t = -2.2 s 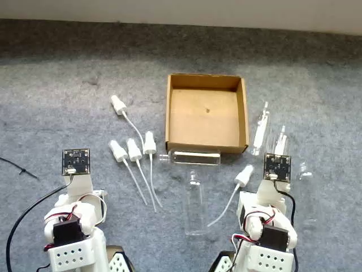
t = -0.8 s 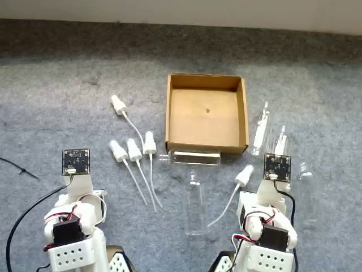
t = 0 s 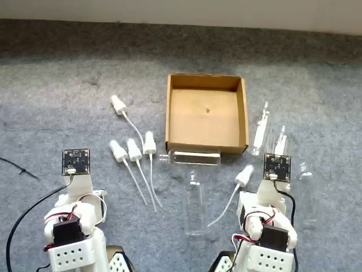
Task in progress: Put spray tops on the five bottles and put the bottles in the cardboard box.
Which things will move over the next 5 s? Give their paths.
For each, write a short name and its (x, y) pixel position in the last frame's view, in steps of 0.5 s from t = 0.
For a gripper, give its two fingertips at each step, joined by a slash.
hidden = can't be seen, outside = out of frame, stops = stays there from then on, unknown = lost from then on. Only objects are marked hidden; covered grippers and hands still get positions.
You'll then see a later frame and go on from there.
right gripper: (257, 194)/(262, 195) (257, 194)/(262, 195) (267, 195)/(272, 196) (277, 196)/(282, 196) (299, 183)/(312, 183) (304, 178)/(323, 178) (296, 181)/(320, 180) (288, 184)/(317, 182) (291, 180)/(320, 177) (301, 170)/(327, 168) (312, 160)/(335, 159)

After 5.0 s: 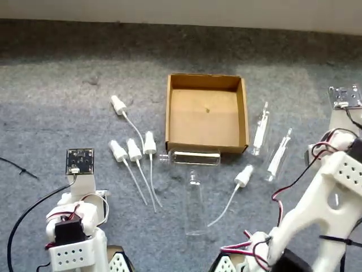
clear plastic bottle: hidden hidden hidden (277, 180) hidden hidden hidden hidden hidden (197, 151) (192, 155)
white spray top with tube: (126, 166) (126, 166) (126, 166) (126, 166) (126, 166) (126, 166) (120, 165) (117, 150) (120, 116) (128, 84) (159, 62)
left gripper: (91, 197)/(96, 197) (79, 181)/(94, 187) (80, 164)/(104, 170) (93, 145)/(123, 147) (101, 152)/(123, 144) (104, 155)/(124, 144) (108, 152)/(123, 147) (111, 136)/(125, 134) (112, 101)/(131, 99) (119, 67)/(143, 66) (152, 43)/(175, 45)
right gripper: (312, 160)/(335, 159) (281, 172)/(305, 171) (267, 177)/(291, 176) (266, 176)/(291, 176) (264, 179)/(289, 178) (264, 179)/(289, 178) (264, 179)/(289, 178) (249, 171)/(273, 168) (211, 151)/(235, 142) (180, 136)/(202, 123) (173, 140)/(194, 128)

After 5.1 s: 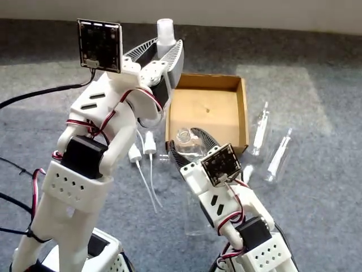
clear plastic bottle: (191, 156) (191, 156) (191, 157) (191, 159) (198, 157) (202, 157) (203, 158) (204, 157) (204, 156) (206, 155) (216, 144)
white spray top with tube: (166, 58) (196, 70) (183, 72) (192, 83) (195, 103) (198, 121) (199, 132) (200, 134) (200, 135) (203, 134) (215, 124)
left gripper: (158, 38)/(181, 41) (192, 50)/(215, 56) (175, 53)/(201, 58) (187, 65)/(210, 70) (190, 87)/(211, 92) (191, 106)/(214, 112) (192, 110)/(219, 123) (179, 97)/(209, 110) (170, 91)/(201, 102) (171, 98)/(202, 108) (163, 98)/(191, 110)
right gripper: (171, 141)/(192, 129) (171, 142)/(192, 129) (171, 143)/(191, 131) (171, 146)/(192, 133) (180, 143)/(201, 132) (185, 140)/(207, 131) (186, 138)/(210, 130) (186, 137)/(209, 130) (186, 138)/(209, 130) (188, 137)/(211, 129) (198, 126)/(224, 120)

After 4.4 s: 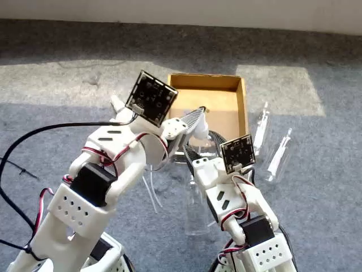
clear plastic bottle: (204, 157) (214, 147) (222, 135) (219, 119) (218, 119) (217, 127) (216, 127) (221, 121) (228, 84) (230, 75) (231, 81)
white spray top with tube: (201, 135) (212, 126) (221, 115) (220, 95) (219, 94) (218, 104) (218, 105) (223, 100) (231, 64) (234, 56) (235, 61)
left gripper: (173, 97)/(204, 108) (165, 98)/(193, 110) (162, 102)/(188, 116) (178, 122)/(204, 138) (186, 134)/(212, 153) (189, 140)/(214, 160) (187, 140)/(212, 159) (184, 136)/(211, 153) (179, 146)/(204, 164) (178, 150)/(202, 168) (178, 150)/(202, 168)
right gripper: (186, 139)/(209, 131) (196, 128)/(221, 122) (204, 116)/(231, 112) (202, 101)/(230, 99) (201, 102)/(228, 101) (200, 112)/(227, 110) (200, 112)/(227, 110) (206, 104)/(234, 102) (214, 68)/(239, 67) (219, 58)/(241, 58) (221, 62)/(243, 63)

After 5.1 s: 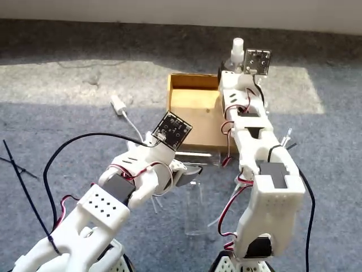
clear plastic bottle: (231, 82) (230, 82) (230, 82) (232, 85) (235, 89) stops
white spray top with tube: (235, 63) (235, 63) (234, 64) (236, 67) (240, 72) stops
right gripper: (221, 63)/(243, 64) (222, 62)/(243, 64) (222, 62)/(243, 63) (224, 66)/(247, 67) (227, 66)/(251, 68) (227, 69)/(252, 70) (229, 61)/(255, 63) (244, 20)/(274, 22) (289, 82)/(318, 89) (284, 113)/(308, 121) (270, 127)/(294, 135)

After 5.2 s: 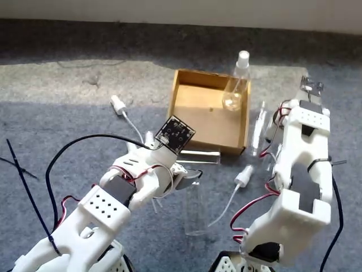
clear plastic bottle: (277, 155) (276, 155) hidden hidden (308, 158) (306, 156) hidden hidden hidden hidden (293, 164)
left gripper: (180, 152)/(202, 172) (180, 152)/(202, 172) (180, 152)/(202, 172) (180, 152)/(202, 172) (180, 152)/(202, 172) (180, 152)/(202, 172) (180, 152)/(202, 172) (139, 129)/(170, 141) (104, 133)/(133, 134) (105, 144)/(131, 144) (118, 149)/(140, 150)
right gripper: (267, 131)/(291, 139) (264, 143)/(288, 149) (275, 147)/(301, 146) (277, 153)/(303, 149) (284, 140)/(311, 137) (279, 151)/(305, 148) (280, 145)/(303, 143) (295, 130)/(318, 129) (304, 121)/(326, 121) (289, 135)/(312, 133) (278, 155)/(302, 153)

